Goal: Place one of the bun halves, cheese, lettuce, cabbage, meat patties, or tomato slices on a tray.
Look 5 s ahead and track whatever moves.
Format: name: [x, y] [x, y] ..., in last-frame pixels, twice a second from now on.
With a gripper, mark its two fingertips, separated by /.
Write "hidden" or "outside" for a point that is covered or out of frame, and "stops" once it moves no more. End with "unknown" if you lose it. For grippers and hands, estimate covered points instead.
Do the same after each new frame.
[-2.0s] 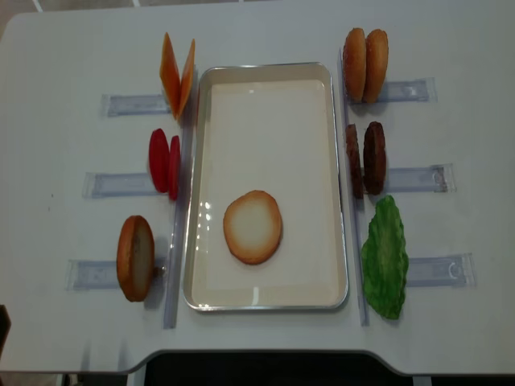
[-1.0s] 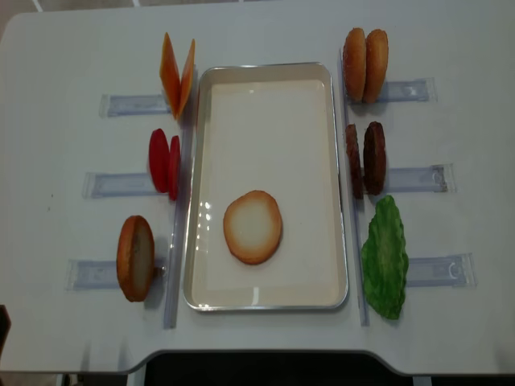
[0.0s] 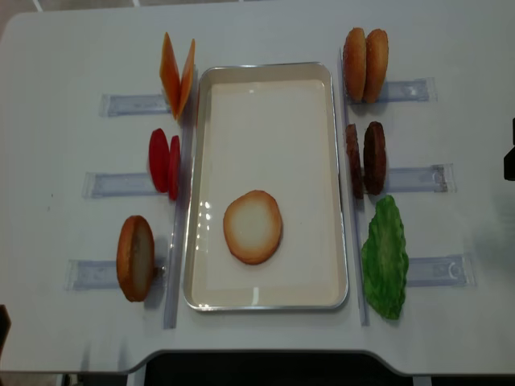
black robot gripper: outside [437, 171]/[442, 207] [409, 192]/[418, 226] [370, 214]/[389, 246] [354, 201]/[372, 230] [352, 211]/[371, 237] [355, 214]/[375, 238] [357, 222]/[378, 246] [366, 223]/[383, 241] [373, 222]/[388, 236] [377, 217]/[390, 229]

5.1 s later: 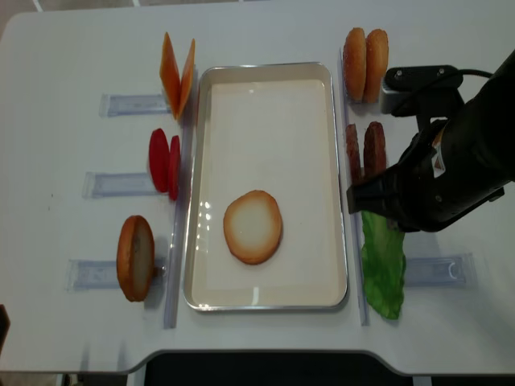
green lettuce leaf: [382, 240] [372, 222] [309, 227] [247, 232] [227, 227] [230, 217] [232, 216] [235, 214] [238, 213] [240, 214] [242, 215]
black robot gripper: [377, 216]/[390, 227] [370, 198]/[381, 209] [313, 203]/[321, 214] [256, 207]/[260, 218] [236, 203]/[239, 213] [238, 193]/[240, 203] [239, 190]/[242, 201] [242, 188]/[244, 200] [245, 187]/[247, 198] [248, 188]/[251, 199] [251, 189]/[254, 199]

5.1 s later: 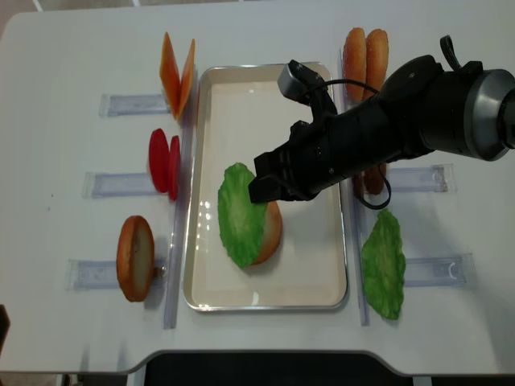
green lettuce leaf: [242, 215] [246, 216] [250, 220] [253, 225] stops
black robot gripper: [251, 189]/[254, 199] [256, 191]/[259, 202] [255, 195]/[268, 203] [250, 201]/[280, 204] [264, 165]/[299, 174] [341, 108]/[380, 120] [442, 139]/[470, 140] outside outside outside outside

